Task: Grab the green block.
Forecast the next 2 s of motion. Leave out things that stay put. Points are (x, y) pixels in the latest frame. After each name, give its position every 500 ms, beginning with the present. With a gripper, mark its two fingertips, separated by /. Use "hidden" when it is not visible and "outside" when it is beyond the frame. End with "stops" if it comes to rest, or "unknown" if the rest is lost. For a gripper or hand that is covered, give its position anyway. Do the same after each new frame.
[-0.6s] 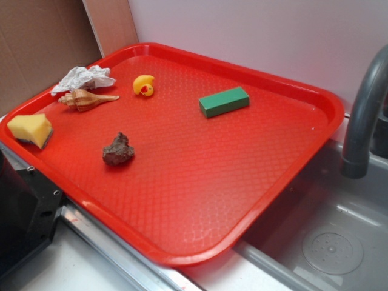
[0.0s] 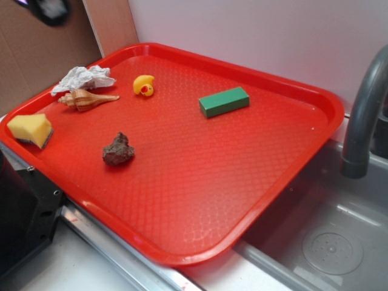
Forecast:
green block: (224, 102) (224, 102) (224, 102) (224, 102) (193, 80)
robot's right gripper: (30, 4)/(56, 17) (156, 28)/(185, 44) (212, 75)/(239, 95) (211, 101)/(232, 122) (191, 89)/(207, 105)

